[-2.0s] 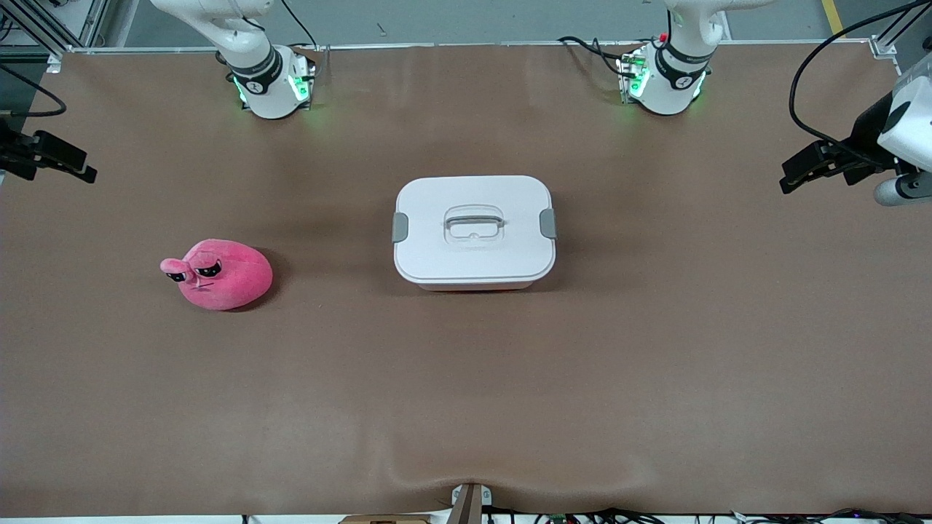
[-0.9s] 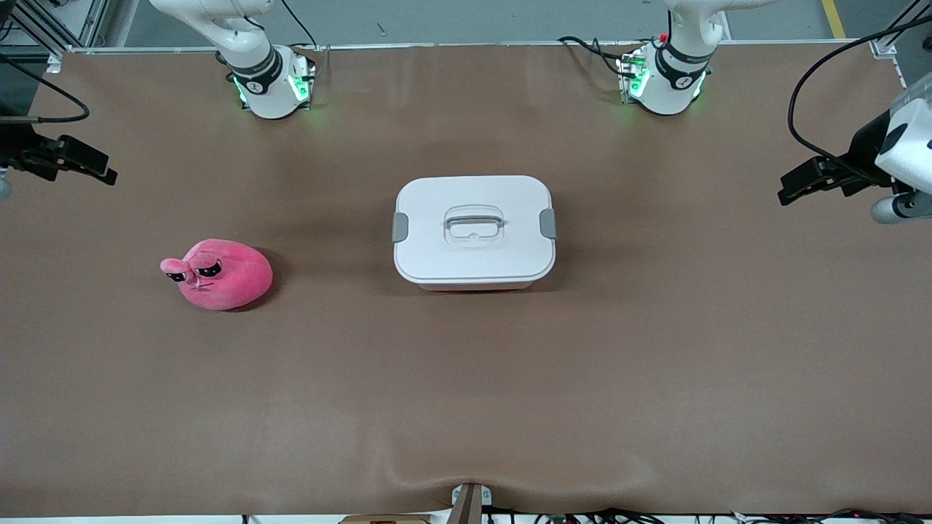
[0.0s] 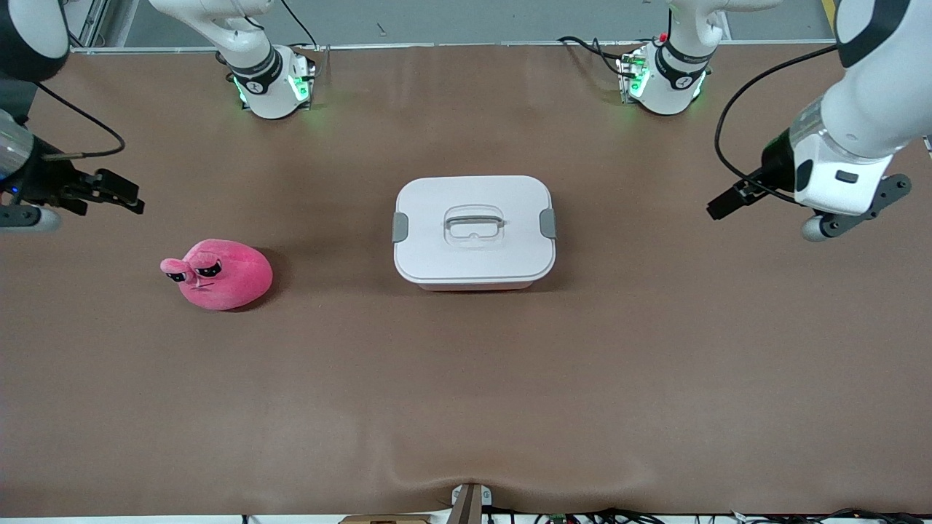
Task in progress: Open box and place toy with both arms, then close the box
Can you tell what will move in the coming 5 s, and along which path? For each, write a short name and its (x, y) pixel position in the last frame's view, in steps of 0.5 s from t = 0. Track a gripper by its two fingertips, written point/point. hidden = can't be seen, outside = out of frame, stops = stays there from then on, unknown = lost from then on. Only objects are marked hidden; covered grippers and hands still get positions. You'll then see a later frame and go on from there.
robot's left gripper: (712, 214)/(757, 186) (668, 209)/(705, 174) (641, 209)/(674, 170) (624, 213)/(650, 169) (579, 214)/(597, 167) (543, 215)/(554, 169) (521, 224)/(528, 180) (496, 224)/(498, 181) (485, 238)/(484, 198) (475, 245)/(473, 206) (472, 238)/(472, 216)
robot's right gripper: (88, 211)/(141, 209) (116, 229)/(166, 227) (135, 240)/(182, 234) (151, 256)/(197, 241) (174, 265)/(217, 249) (189, 275)/(230, 259) (188, 274)/(228, 255) (190, 272)/(229, 252) (195, 271)/(233, 250) stops

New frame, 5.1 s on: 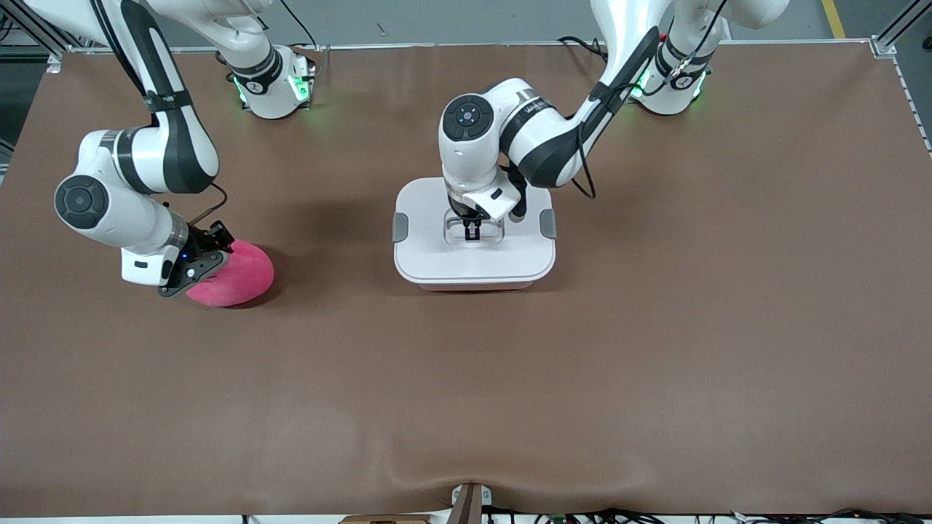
pink plush toy: (224, 274) (226, 273) (219, 291) (224, 298) (240, 303) (290, 281) (336, 249) (374, 237) (404, 234) (423, 232) (449, 232)
white box lid with grey handle: (475, 229) (475, 229) (475, 233) (476, 236) (522, 240) (586, 246) (657, 249) (707, 249) (720, 248) stops
robot's left gripper: (472, 238)/(472, 217) (472, 236)/(471, 223) (472, 229)/(471, 226) (473, 230)/(472, 227) (518, 233)/(518, 230) (582, 240)/(581, 237) (667, 244)/(667, 241) (718, 248)/(718, 245) stops
robot's right gripper: (202, 266)/(228, 249) (211, 263)/(218, 258) (197, 276)/(202, 271) (204, 281)/(208, 274) (226, 280)/(228, 273) (286, 253)/(285, 247) (338, 209)/(335, 203) (378, 204)/(374, 198) (397, 204)/(394, 199) (415, 190)/(408, 180) (421, 160)/(401, 124)

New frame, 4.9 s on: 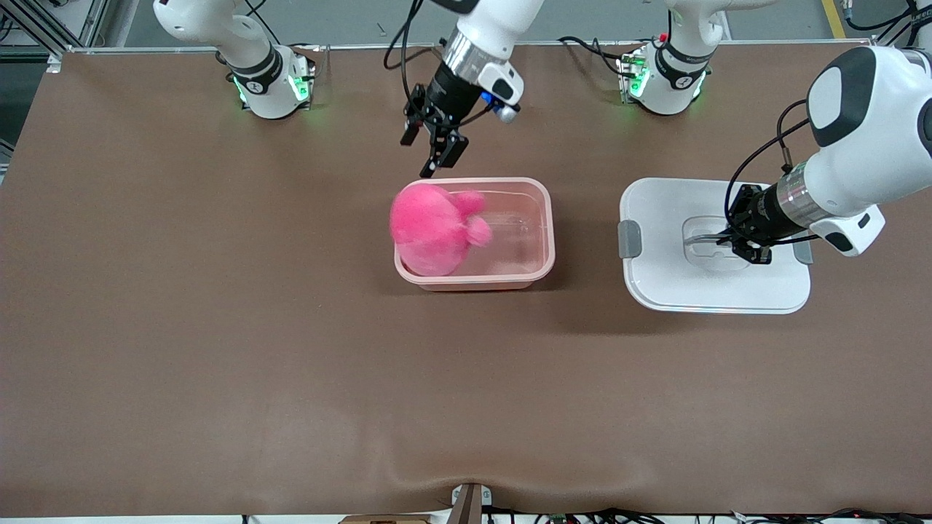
pink plush toy: (437, 230) (482, 237) (489, 239) (489, 239) (489, 239) hidden hidden hidden hidden hidden hidden
white box lid with grey handle: (715, 246) (711, 244) (655, 233) (615, 229) (575, 226) (542, 225) (511, 224) (484, 224) (478, 228) stops
robot's left gripper: (722, 244)/(722, 240) (718, 243)/(718, 239) (658, 229)/(658, 225) (615, 223)/(614, 219) (576, 222)/(576, 219) (532, 221)/(532, 217) (502, 219)/(502, 216) (480, 220)/(479, 216) (473, 223)/(472, 220) stops
robot's right gripper: (423, 174)/(405, 144) (373, 137)/(363, 95) (254, 193)/(271, 146) (142, 231)/(181, 184) (48, 231)/(98, 191) (43, 202)/(101, 177) (74, 198)/(131, 189) (56, 200)/(108, 200) (68, 182)/(121, 181) stops

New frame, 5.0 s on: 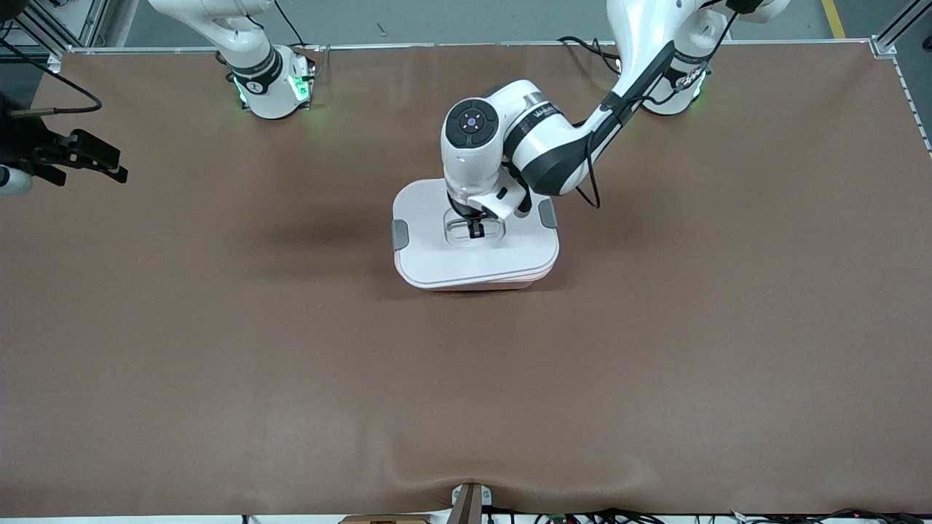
robot's right gripper: (67, 181)/(124, 178) (67, 181)/(123, 179) (64, 187)/(120, 184) (58, 189)/(116, 187) (56, 189)/(114, 186) (57, 188)/(115, 186) (54, 182)/(112, 181) (46, 182)/(106, 181) (45, 183)/(105, 183) stops

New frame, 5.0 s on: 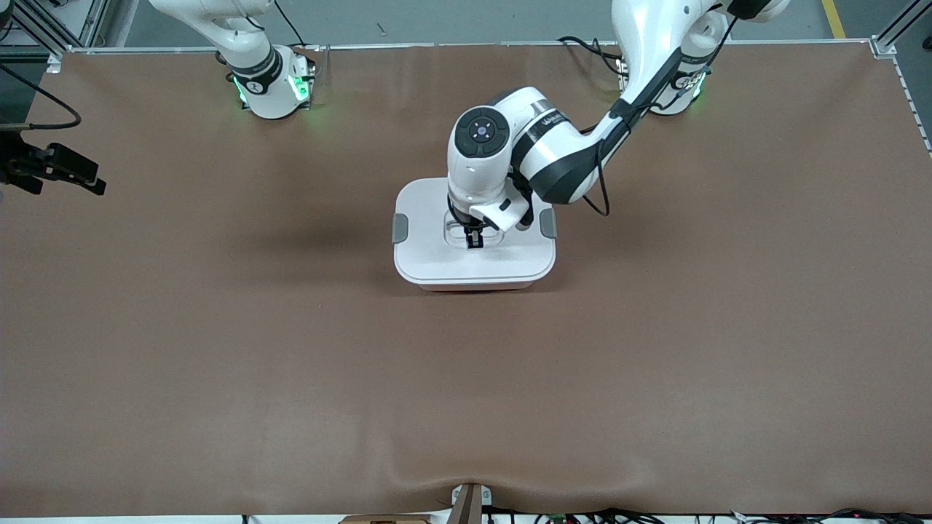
robot's left gripper: (471, 243)/(469, 219) (493, 253)/(494, 209) (562, 255)/(573, 208) (613, 261)/(634, 215) (659, 261)/(695, 224) (723, 255)/(772, 231) (763, 217)/(822, 202) (773, 183)/(838, 179) (798, 171)/(861, 166) (802, 169)/(865, 167) (805, 168)/(869, 165)

